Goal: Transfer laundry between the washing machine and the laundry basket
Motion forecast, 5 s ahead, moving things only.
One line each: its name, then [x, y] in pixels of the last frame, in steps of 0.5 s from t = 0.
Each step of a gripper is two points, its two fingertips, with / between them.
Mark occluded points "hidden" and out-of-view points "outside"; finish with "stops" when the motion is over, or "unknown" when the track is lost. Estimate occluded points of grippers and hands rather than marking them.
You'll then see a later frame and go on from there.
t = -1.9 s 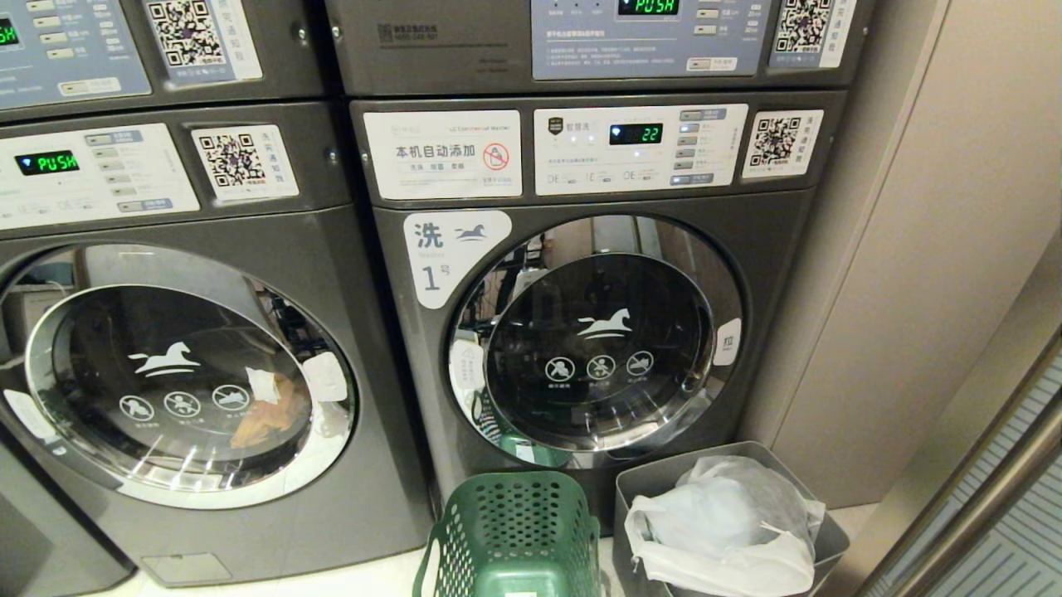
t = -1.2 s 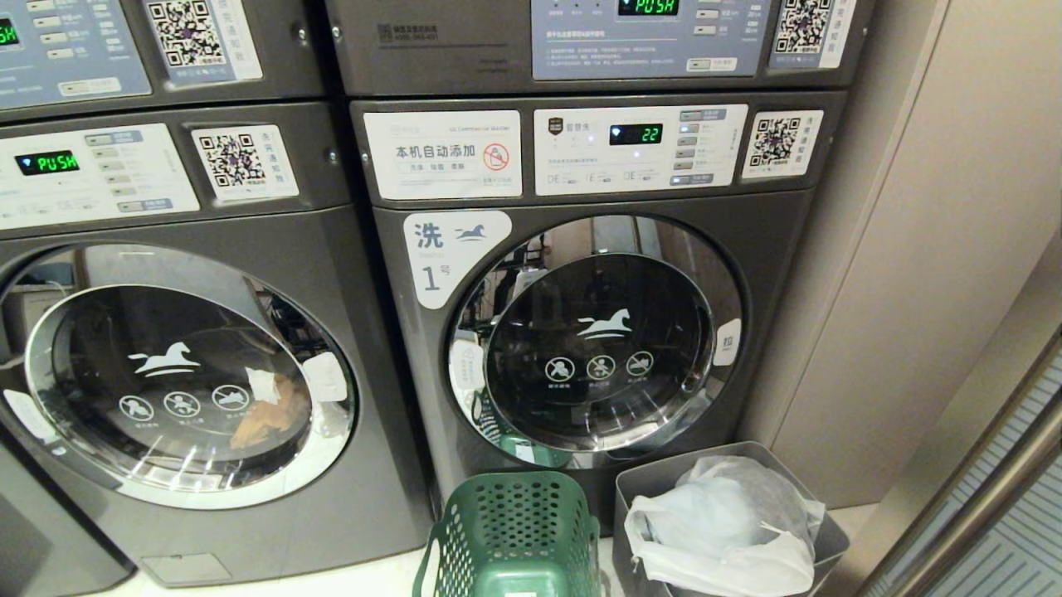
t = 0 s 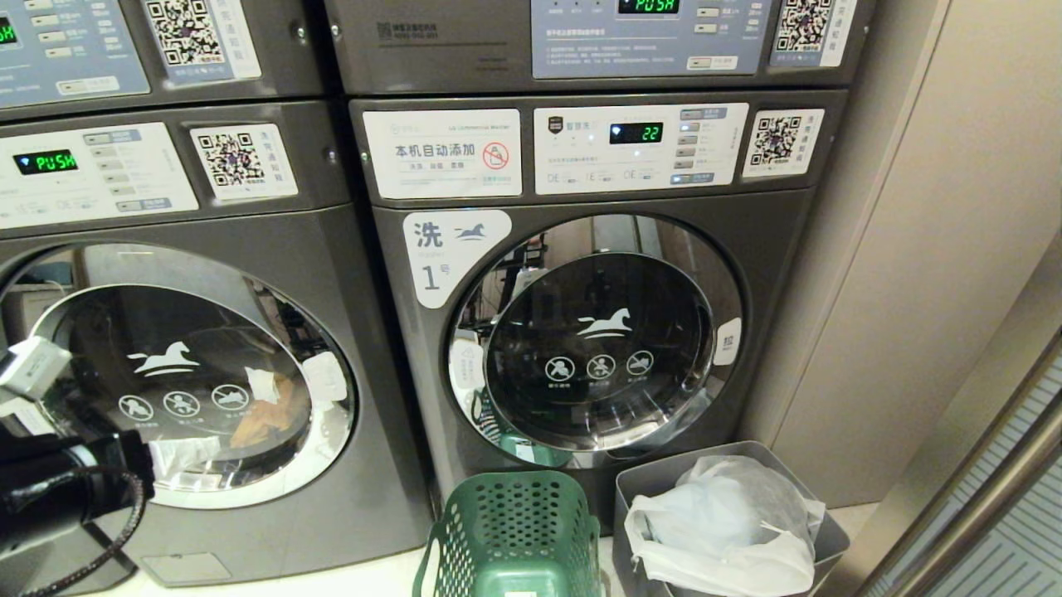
robot's left gripper: [162, 459]/[221, 440] [184, 418]/[240, 406] [227, 377]/[272, 385] [260, 376]/[300, 388] [281, 380]/[315, 392] [288, 374]/[319, 385] [304, 373]/[331, 385] [311, 373]/[336, 384] [325, 371]/[345, 387] [336, 374]/[350, 395] [340, 380]/[350, 404]

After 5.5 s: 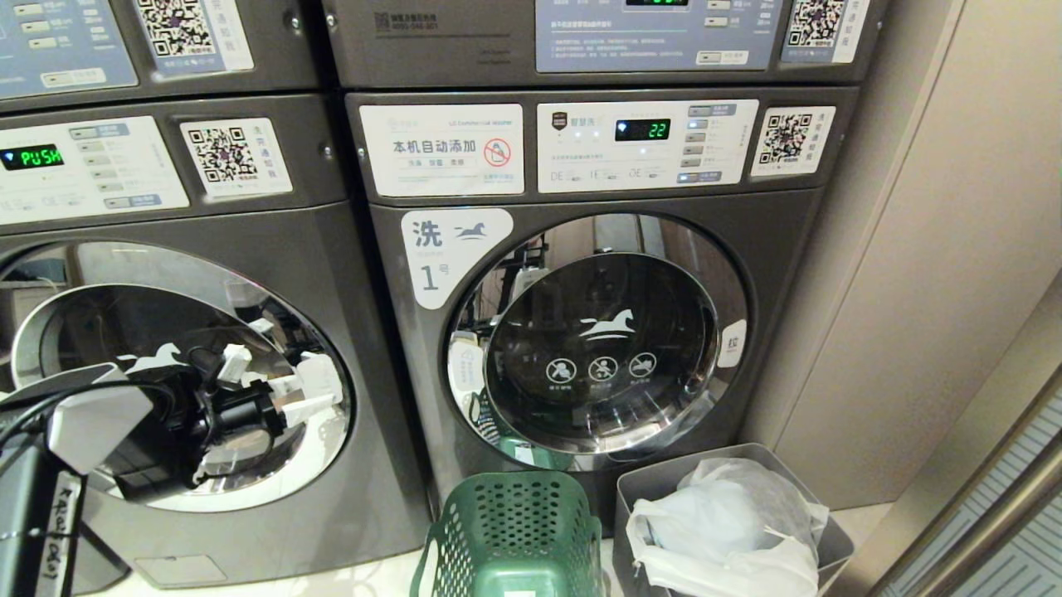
round glass washer door: [168, 376] [161, 381] [152, 387] [132, 401] [96, 439] [59, 474] [29, 493] [17, 500] stops
robot's left gripper: [342, 382]/[351, 408] [344, 389]/[347, 418] [290, 388]/[298, 414] [212, 410]/[227, 433] outside outside outside outside outside outside outside

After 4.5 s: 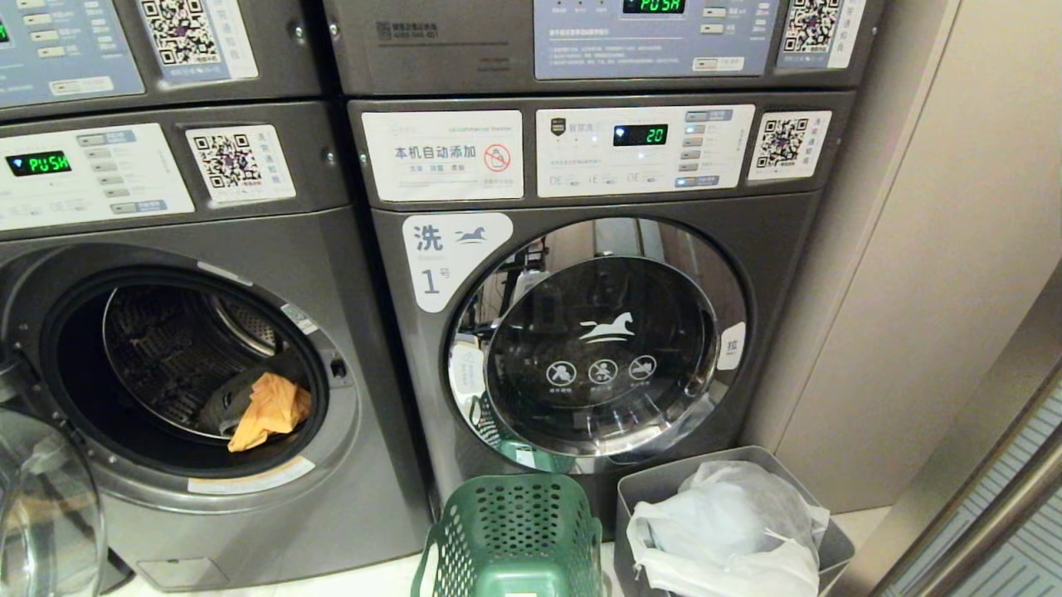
robot's left gripper: outside outside outside outside outside outside [114, 404]/[118, 402] [207, 493]/[207, 493] outside outside [178, 540]/[179, 540]

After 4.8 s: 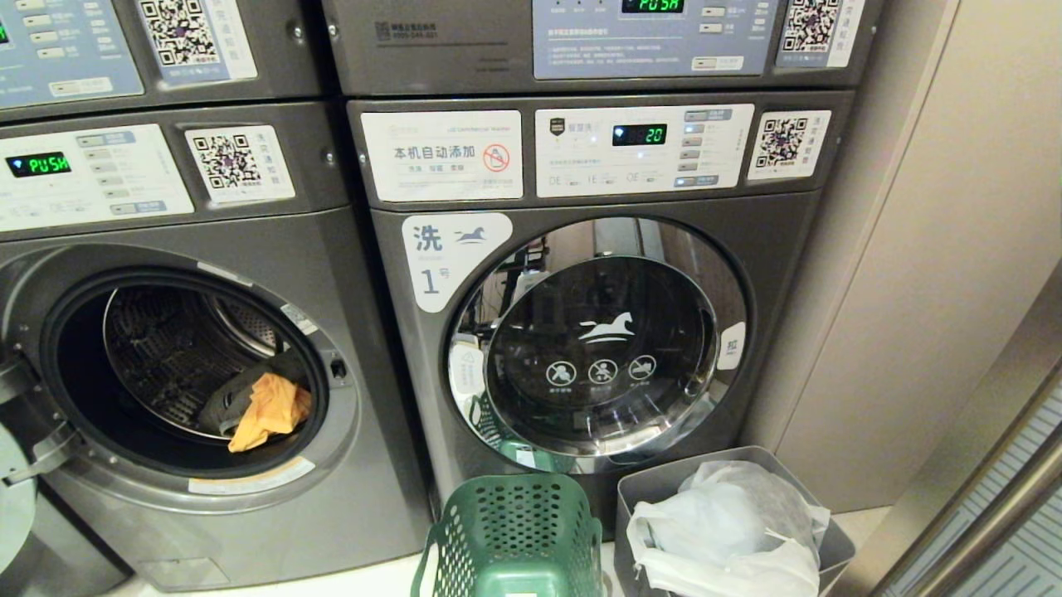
round glass washer door: [3, 506] [3, 506] [3, 506] [3, 506] [3, 506] [7, 506] [10, 506] [14, 505] [28, 499] [43, 492] [69, 482]
robot's left gripper: outside [132, 472]/[134, 472] outside outside outside stops

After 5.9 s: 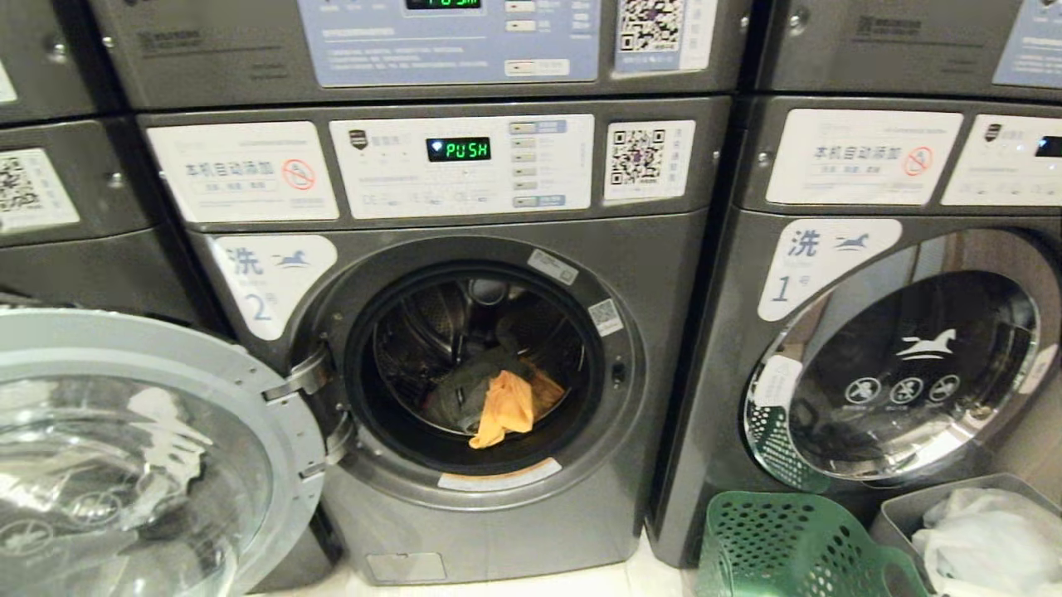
round glass washer door: [113, 464] [180, 437] [199, 427] [185, 423] [160, 414] [128, 401] [103, 390] [83, 381] stops

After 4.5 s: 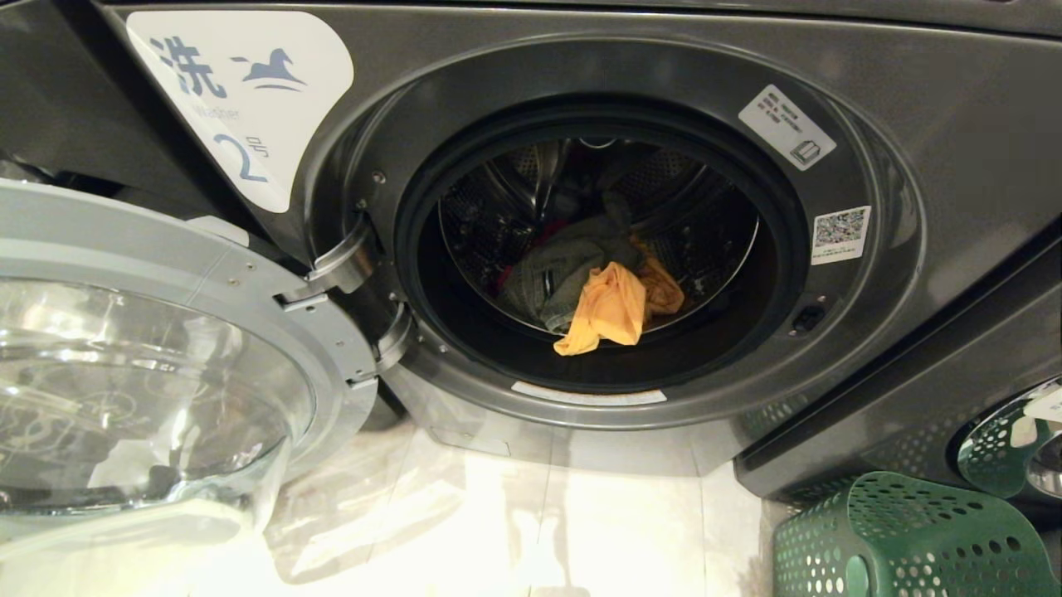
robot's right gripper: outside outside outside/[1037, 593] outside [712, 498]/[713, 494] [660, 480]/[662, 478] [628, 437]/[630, 435] [600, 404]/[639, 383] [570, 339]/[630, 327] [576, 308]/[638, 303] [562, 301]/[623, 306]

